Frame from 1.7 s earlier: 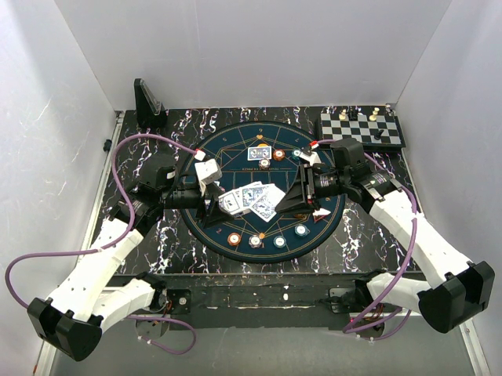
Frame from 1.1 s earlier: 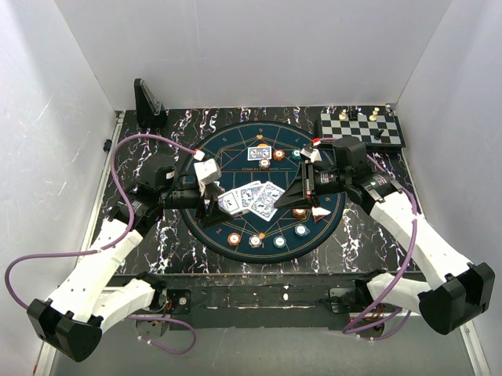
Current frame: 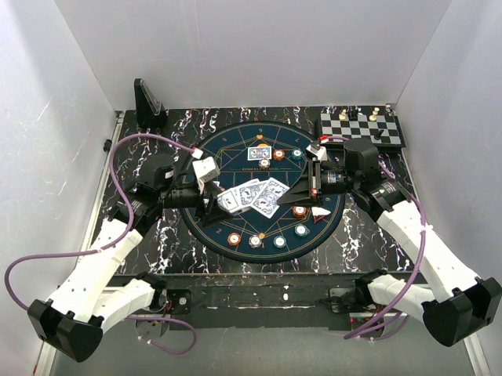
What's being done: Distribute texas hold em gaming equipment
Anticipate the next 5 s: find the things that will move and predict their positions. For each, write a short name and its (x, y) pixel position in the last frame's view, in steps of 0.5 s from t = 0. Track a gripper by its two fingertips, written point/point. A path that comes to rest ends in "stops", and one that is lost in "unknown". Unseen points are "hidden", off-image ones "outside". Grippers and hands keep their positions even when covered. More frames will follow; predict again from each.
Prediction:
blue-backed playing card: (270, 197) (283, 197) (286, 201) (281, 207) (279, 213) stops
right gripper: (277, 201)/(279, 204) (290, 202)/(292, 204) (292, 204)/(294, 206) (285, 209)/(286, 211) (283, 214)/(285, 216) (283, 206)/(292, 214) (276, 191)/(289, 203) (261, 181)/(272, 192) (244, 188)/(254, 194) (246, 191)/(253, 195) (249, 192)/(255, 196)

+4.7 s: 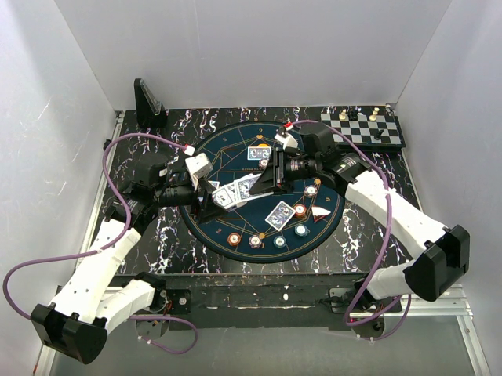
right gripper: (249, 191)/(254, 195) (249, 193)/(256, 197) (250, 195)/(258, 199) (251, 190)/(260, 195) (254, 186)/(263, 191) (259, 196)/(266, 201) (258, 199)/(266, 204) (258, 201)/(269, 207) (253, 193)/(265, 201) (255, 191)/(263, 197) (253, 196)/(260, 200)

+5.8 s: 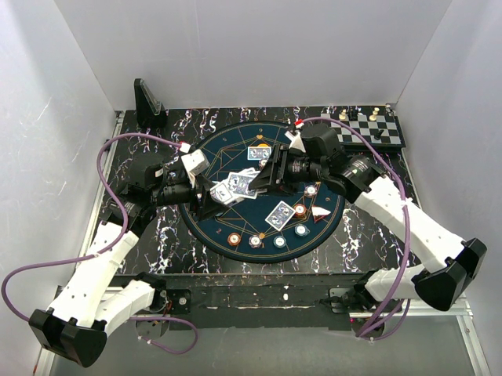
blue-backed playing card: (243, 185) (245, 186) (246, 189) (244, 193) (242, 194) (239, 185) (236, 180) stops
blue-backed playing card: (249, 183) (250, 184) (250, 186) (249, 189) (247, 192) (243, 183) (240, 178) stops
right gripper: (248, 186)/(257, 193) (257, 184)/(265, 191) (259, 183)/(267, 188) (255, 184)/(262, 187) (253, 179)/(263, 185) (256, 185)/(268, 193) (251, 188)/(262, 194) (247, 187)/(254, 192) (244, 186)/(250, 190) (246, 185)/(253, 189) (248, 179)/(257, 185)

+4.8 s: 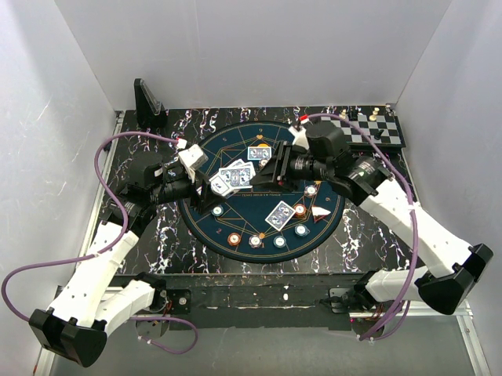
blue-backed playing card: (236, 178) (238, 180) (237, 180) (237, 180) (236, 181) (236, 181) (240, 174) (253, 152) (256, 136) (239, 151) (222, 174)
right gripper: (249, 183)/(258, 188) (247, 173)/(255, 179) (248, 175)/(255, 180) (248, 178)/(255, 182) (246, 181)/(253, 185) (246, 182)/(252, 186) (250, 176)/(254, 178) (263, 154)/(266, 156) (265, 137)/(267, 140) (245, 149)/(247, 152) (225, 171)/(228, 173)

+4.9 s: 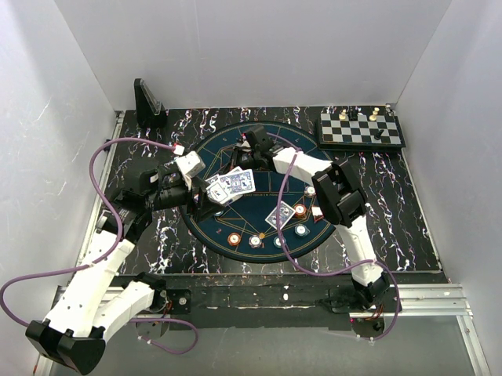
blue-backed playing card: (237, 183) (237, 183) (237, 183) (237, 183) (237, 183) (238, 184) (240, 184) (245, 184) (250, 183) (252, 176) (251, 179)
right gripper: (225, 170)/(227, 172) (232, 170)/(238, 175) (247, 161)/(258, 171) (255, 160)/(271, 172) (247, 173)/(264, 183) (235, 184)/(250, 192) (238, 185)/(248, 190) (242, 185)/(250, 189) (246, 183)/(252, 186) (251, 177)/(257, 180) (256, 182)/(260, 184)

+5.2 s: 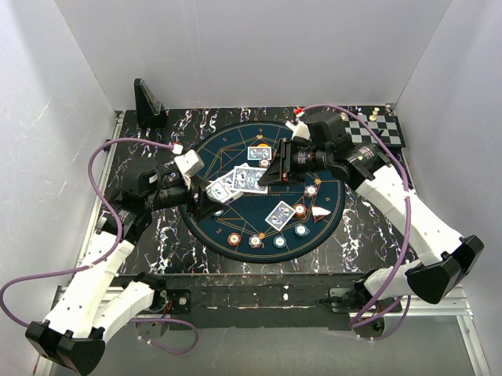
blue-backed playing card: (251, 179) (256, 178) (264, 168) (274, 141) (272, 131) (264, 141) (260, 144) (257, 147) stops
blue-backed playing card: (235, 180) (234, 180) (235, 179) (238, 179) (237, 180) (237, 182) (237, 183) (237, 185) (238, 187) (240, 187) (243, 187)
right gripper: (257, 183)/(261, 185) (263, 181)/(266, 182) (272, 170)/(275, 172) (281, 143)/(284, 145) (277, 131)/(279, 133) (266, 141)/(271, 145) (257, 147)/(268, 155) (248, 154)/(264, 166) (233, 183)/(249, 190) (235, 186)/(247, 191) (241, 183)/(248, 186)

